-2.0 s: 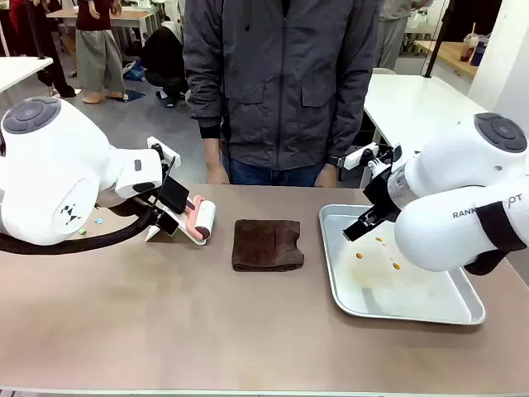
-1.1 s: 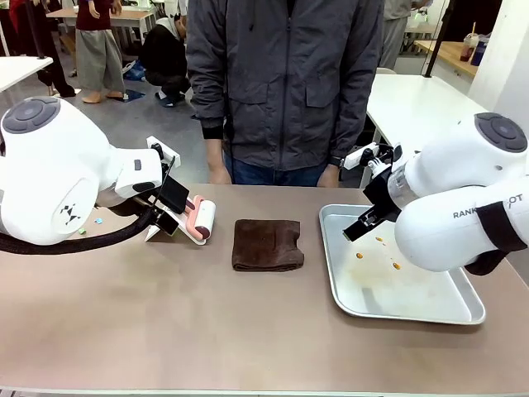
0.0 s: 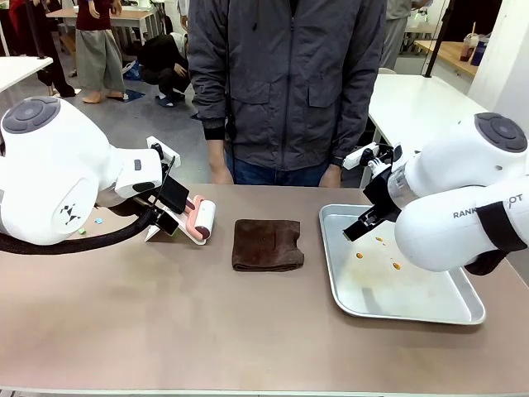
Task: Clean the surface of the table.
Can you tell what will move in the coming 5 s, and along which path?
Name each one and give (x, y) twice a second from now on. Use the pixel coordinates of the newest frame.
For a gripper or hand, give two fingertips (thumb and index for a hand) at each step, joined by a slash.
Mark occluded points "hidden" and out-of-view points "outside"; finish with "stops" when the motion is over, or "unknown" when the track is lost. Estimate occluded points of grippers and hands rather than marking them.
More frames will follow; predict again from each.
robot's left gripper: (172, 233)/(143, 215) (169, 245)/(139, 230) (134, 217)/(99, 221) (45, 166)/(31, 199) outside/(8, 185) (17, 146)/(25, 190) (15, 149)/(23, 193) (51, 133)/(46, 173) (120, 151)/(101, 179) (150, 168)/(128, 191) (149, 169)/(127, 192)
robot's right gripper: (373, 216)/(346, 235) (384, 226)/(354, 238) (409, 229)/(380, 222) (470, 203)/(470, 169) (507, 212)/(517, 173) (507, 217)/(516, 178) (507, 217)/(515, 178) (463, 202)/(453, 171) (375, 211)/(347, 191) (329, 235)/(295, 221) (326, 234)/(292, 219)

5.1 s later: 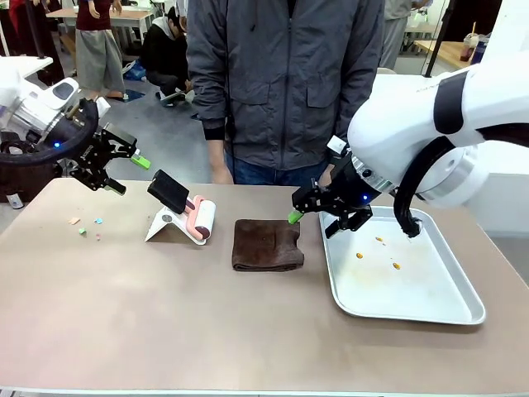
pink lint roller with black handle: (184, 206) (184, 206) (184, 206) (184, 206) (184, 206) (184, 206) (184, 206) (184, 206) (184, 207) (184, 192) (142, 181)
brown cloth: (267, 246) (267, 246) (267, 246) (267, 246) (267, 246) (267, 246) (269, 245) (271, 245) (272, 245) (274, 235) (302, 226)
robot's left gripper: (149, 169)/(127, 192) (160, 172)/(137, 194) (172, 172)/(150, 195) (177, 176)/(155, 199) (182, 176)/(159, 199) (181, 178)/(160, 199) (178, 182)/(162, 196) (172, 187)/(166, 192) (172, 187)/(166, 193) (171, 175)/(166, 181) (148, 159)/(145, 167)
robot's right gripper: (325, 235)/(291, 220) (319, 228)/(286, 215) (302, 233)/(270, 224) (301, 239)/(267, 234) (302, 241)/(267, 240) (301, 242)/(270, 241) (290, 245)/(281, 245) (286, 244)/(281, 243) (286, 244)/(282, 243) (285, 227)/(282, 226) (280, 181)/(279, 178)

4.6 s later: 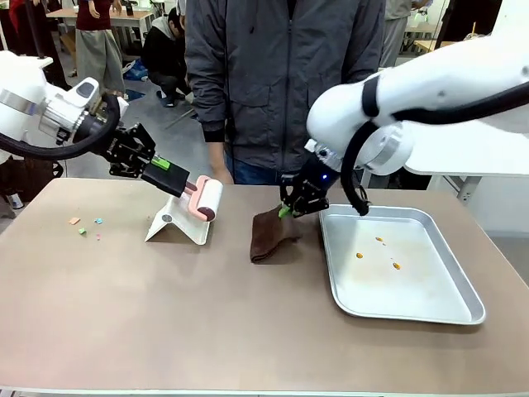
pink lint roller with black handle: (184, 189) (131, 179) (79, 169) (18, 187) (13, 185) stops
brown cloth: (274, 232) (309, 225) (344, 218) (419, 206) (457, 209) (464, 210) stops
hand on the left: (231, 189)/(225, 200) (232, 189)/(226, 200) (233, 189)/(226, 199) (233, 189)/(226, 199) (233, 188)/(226, 199) (233, 188)/(226, 198) (233, 188)/(226, 199) (234, 189)/(227, 199) (233, 189)/(227, 199) (233, 188)/(226, 199) (233, 173)/(232, 183)
robot's left gripper: (170, 171)/(165, 177) (138, 157)/(136, 166) (60, 152)/(61, 163) outside stops
robot's right gripper: (285, 221)/(281, 219) (287, 177)/(286, 173) (347, 200)/(347, 196) (425, 187)/(426, 183) (476, 191)/(479, 186) stops

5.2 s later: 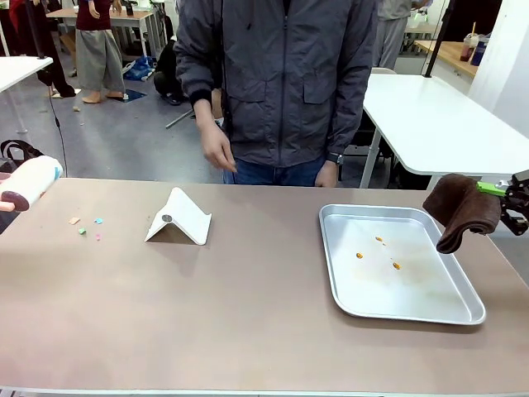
pink lint roller with black handle: (13, 184) (13, 184) (13, 184) (14, 185) (15, 194) (23, 202) (29, 211) (37, 212) (51, 210) (77, 208) (92, 207)
green paper scrap: (82, 231) (82, 231) (82, 231) (82, 231) (82, 231) (82, 231) (82, 231) (82, 231) (87, 229) (112, 220) (128, 215)
hand on the left: (234, 163)/(236, 172) (146, 159)/(119, 170) (154, 160)/(127, 173) (155, 161)/(129, 173) (156, 161)/(131, 172) (157, 161)/(131, 172) (157, 160)/(131, 172) (156, 161)/(132, 172) (158, 162)/(134, 173) (162, 163)/(140, 176) (165, 165)/(144, 178)
robot's left gripper: outside outside outside outside outside outside outside (10, 196)/(6, 203) (27, 196)/(23, 203) (58, 195)/(54, 201) (75, 195)/(71, 201)

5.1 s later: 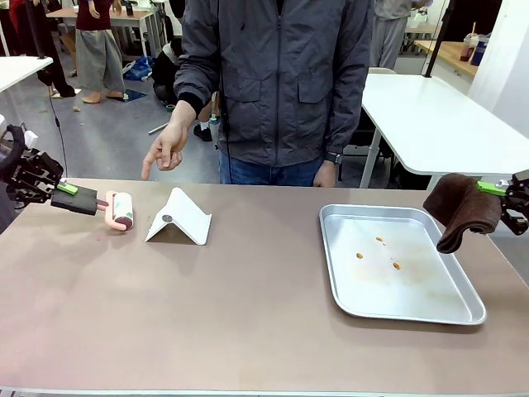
pink lint roller with black handle: (93, 207) (55, 185) (12, 189) (1, 203) (1, 203) (1, 203) (1, 203) (1, 203) (1, 204) (2, 209) (4, 216)
orange paper scrap: hidden hidden hidden hidden hidden hidden hidden hidden (1, 212) (4, 214) (11, 217)
green paper scrap: (129, 215) (89, 194) (36, 191) hidden hidden hidden hidden hidden hidden hidden hidden
hand on the left: (165, 165)/(144, 179) (165, 166)/(144, 179) (164, 167)/(144, 180) (176, 171)/(159, 183) (223, 188)/(217, 198) (203, 185)/(198, 198) (200, 196)/(194, 207) (202, 190)/(196, 201) (207, 188)/(201, 199) stops
hand on the right: (313, 187)/(318, 198) (313, 187)/(318, 198) (313, 187)/(318, 198) (312, 187)/(317, 198) (308, 187)/(312, 198) (302, 189)/(307, 199) (299, 203)/(304, 213) (296, 195)/(301, 206) (298, 192)/(302, 203) stops
robot's left gripper: (75, 194)/(72, 200) (45, 170)/(44, 178) outside outside outside outside outside outside outside outside outside

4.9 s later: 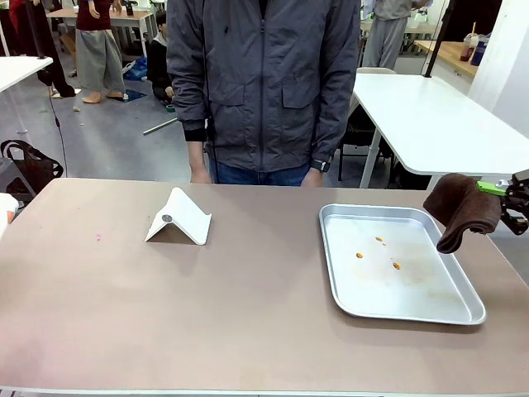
pink lint roller with black handle: (4, 215) (6, 221) (6, 222) (10, 228) (15, 229) stops
brown cloth: (462, 210) (462, 210) (462, 210) (462, 210) (462, 210) (460, 212) (451, 224) (431, 233) (410, 245) (385, 249) (373, 250)
orange paper scrap: (10, 217) (17, 218) (17, 219) (32, 225) (56, 227) stops
green paper scrap: hidden hidden hidden (12, 239) (39, 240) stops
robot's right gripper: (475, 192)/(477, 187) (475, 192)/(477, 187) (475, 192)/(477, 187) (475, 192)/(477, 187) (475, 192)/(477, 187) (475, 192)/(477, 187) (463, 207)/(464, 203) (433, 221)/(431, 219) (411, 236)/(408, 235) (374, 241)/(373, 238) (348, 247)/(347, 245)

